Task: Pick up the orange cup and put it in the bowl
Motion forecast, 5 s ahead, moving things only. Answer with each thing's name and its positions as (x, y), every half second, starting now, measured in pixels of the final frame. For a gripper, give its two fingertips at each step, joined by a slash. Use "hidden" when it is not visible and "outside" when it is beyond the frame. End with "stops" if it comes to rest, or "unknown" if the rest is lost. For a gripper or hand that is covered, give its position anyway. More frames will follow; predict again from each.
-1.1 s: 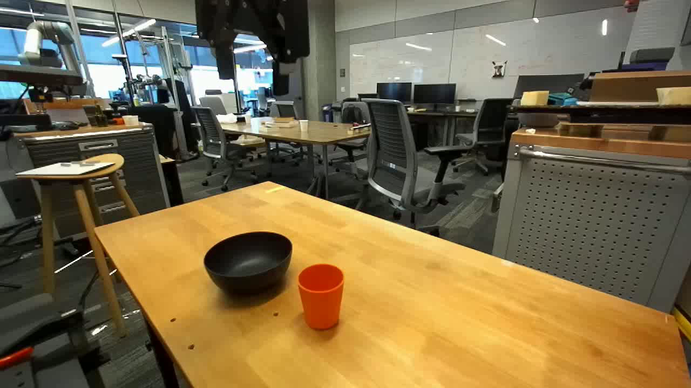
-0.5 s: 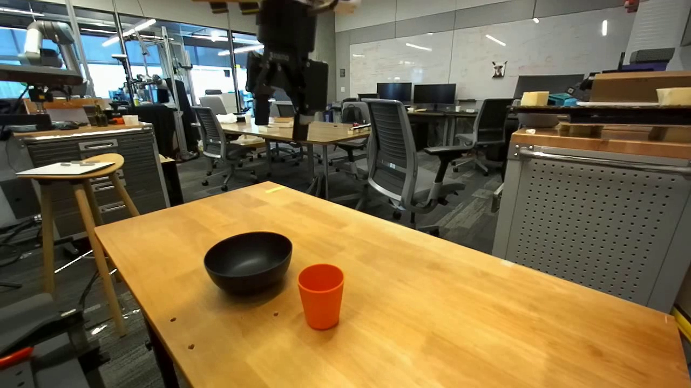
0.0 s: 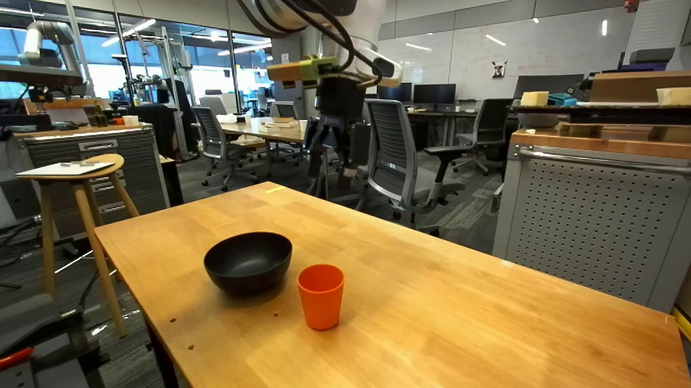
orange cup: (321, 296) (321, 296) (321, 296) (321, 296) (321, 296) (312, 303) (286, 295) (286, 295) (283, 294) (275, 292) (275, 289)
gripper: (343, 191)/(315, 179) (365, 231)/(336, 214) (346, 261)/(321, 239) (361, 254)/(336, 234) (358, 290)/(338, 262) (336, 331)/(323, 294) (311, 319)/(307, 294) (314, 323)/(311, 285) (312, 319)/(311, 282) (289, 305)/(292, 270) (262, 326)/(273, 288)

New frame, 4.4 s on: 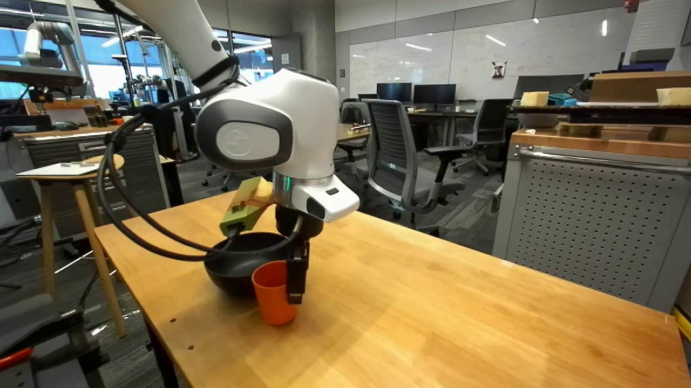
orange cup: (275, 292) (275, 290) (275, 287) (271, 277) (256, 232) (262, 225) (276, 245) (281, 256) (277, 259) (272, 261) (269, 263)
black bowl: (248, 263) (248, 263) (248, 263) (248, 263) (248, 263) (248, 263) (256, 264) (264, 264) stops
gripper: (296, 303)/(298, 268) (266, 322)/(276, 284) (259, 322)/(270, 292) (268, 294)/(276, 268) (254, 244)/(258, 227) (257, 235)/(256, 220) (279, 261)/(273, 242) (282, 278)/(276, 257) (283, 275)/(276, 255) (276, 286)/(269, 261) (269, 268)/(262, 246)

